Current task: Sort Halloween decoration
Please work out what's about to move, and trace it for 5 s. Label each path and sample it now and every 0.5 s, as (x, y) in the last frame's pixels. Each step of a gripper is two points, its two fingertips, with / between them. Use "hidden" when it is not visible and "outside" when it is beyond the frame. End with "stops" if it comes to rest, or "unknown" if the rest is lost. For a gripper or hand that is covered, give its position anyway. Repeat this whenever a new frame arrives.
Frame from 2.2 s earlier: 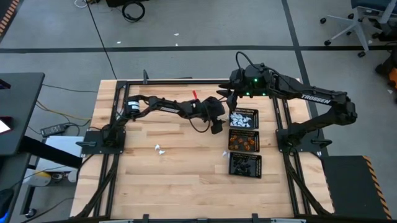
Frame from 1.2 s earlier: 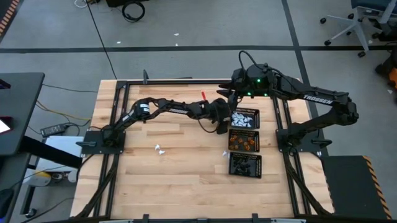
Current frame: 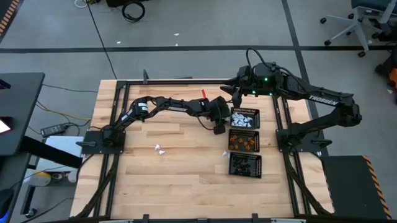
white ghost decoration: (228, 119) (225, 118) hidden hidden (217, 124) (217, 127) (216, 126) (216, 127) hidden hidden hidden
robot's left gripper: (225, 118)/(226, 121) (221, 121)/(222, 124) (215, 124)/(216, 128) (217, 124)/(217, 127) (216, 125)/(217, 131) (219, 123)/(220, 129) (223, 122)/(224, 127) (221, 125)/(223, 131) (219, 128)/(221, 134) (218, 131)/(220, 137) (218, 136)/(218, 138)
robot's right gripper: (220, 87)/(223, 83) (220, 88)/(222, 83) (225, 90)/(226, 85) (230, 82)/(232, 77) (230, 83)/(232, 78) (227, 83)/(230, 78) (219, 88)/(221, 82) stops

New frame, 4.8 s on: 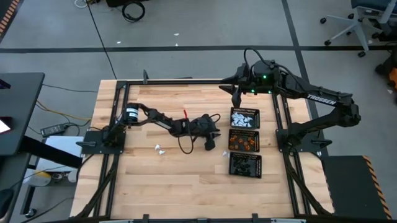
robot's left gripper: (218, 134)/(218, 137) (219, 136)/(219, 136) (219, 129)/(219, 129) (220, 128)/(220, 128) (216, 130)/(216, 130) (209, 128)/(209, 128) (209, 129)/(210, 134) (209, 129)/(210, 135) (209, 134)/(210, 137) (210, 134)/(211, 136) (212, 133)/(213, 135)

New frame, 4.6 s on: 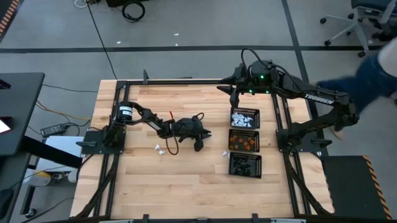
white ghost decoration: hidden hidden hidden (222, 117) (233, 113) hidden hidden (239, 116) hidden (239, 116) (239, 116)
robot's left gripper: (211, 134)/(211, 136) (214, 133)/(214, 135) (222, 126)/(222, 128) (228, 116)/(229, 118) (238, 111)/(238, 113) (244, 112)/(245, 114) (243, 108)/(244, 113) (213, 118)/(214, 121) (187, 140)/(188, 143) (166, 158)/(166, 161) (165, 151)/(166, 156)
robot's right gripper: (217, 87)/(219, 82) (217, 87)/(219, 82) (217, 89)/(218, 83) (217, 89)/(218, 84) (216, 88)/(218, 83) (216, 88)/(217, 82) (216, 89)/(217, 84) (213, 86)/(214, 80) (194, 117)/(194, 111) (179, 138)/(181, 132) (179, 138)/(181, 133)

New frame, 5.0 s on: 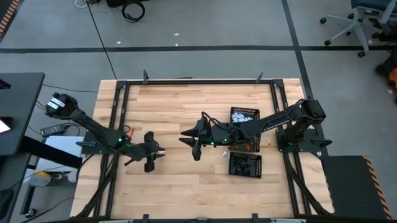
robot's left gripper: (165, 151)/(166, 156) (165, 147)/(166, 154) (164, 146)/(164, 154) (165, 148)/(166, 156) (165, 152)/(165, 158) (168, 151)/(168, 157) (161, 154)/(162, 159) (153, 159)/(154, 163) (153, 141)/(155, 145) (154, 142)/(157, 151) (159, 144)/(162, 153)

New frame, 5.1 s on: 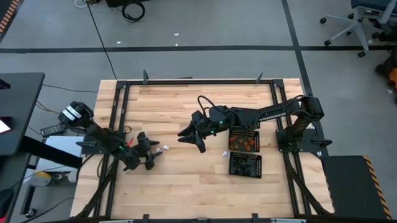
white ghost decoration: (159, 150) (158, 149) (158, 148) hidden hidden hidden hidden hidden hidden hidden (242, 122)
robot's left gripper: (160, 144)/(163, 153) (161, 146)/(163, 150) (162, 149)/(163, 150) (165, 150)/(165, 151) (167, 148)/(168, 149) (183, 142)/(183, 143) (203, 118)/(204, 119) (238, 113)/(239, 114) (243, 116)/(244, 117) (243, 114)/(246, 119) (232, 127)/(233, 131)
robot's right gripper: (178, 140)/(178, 135) (179, 142)/(178, 137) (178, 139)/(178, 135) (178, 138)/(178, 134) (179, 139)/(179, 134) (187, 126)/(187, 122) (195, 120)/(195, 115) (210, 110)/(209, 104) (219, 110)/(218, 104) (219, 114)/(218, 108) (230, 109)/(228, 102)

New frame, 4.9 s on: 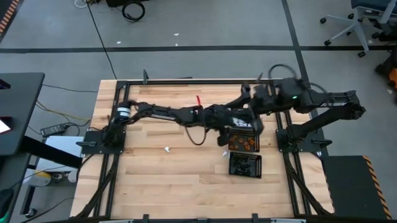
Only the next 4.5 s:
robot's left gripper: (236, 125)/(236, 130) (209, 133)/(209, 136) (180, 144)/(179, 146) (168, 149)/(168, 156) (168, 148)/(166, 156) (171, 142)/(170, 153) (174, 145)/(173, 155) (172, 147)/(172, 154) (173, 151)/(172, 153) (174, 150)/(174, 151)
robot's right gripper: (225, 114)/(223, 108) (216, 108)/(215, 101) (184, 111)/(185, 106) (179, 125)/(180, 120) (180, 126)/(181, 122) (180, 126)/(181, 122) (179, 127)/(180, 123) stops

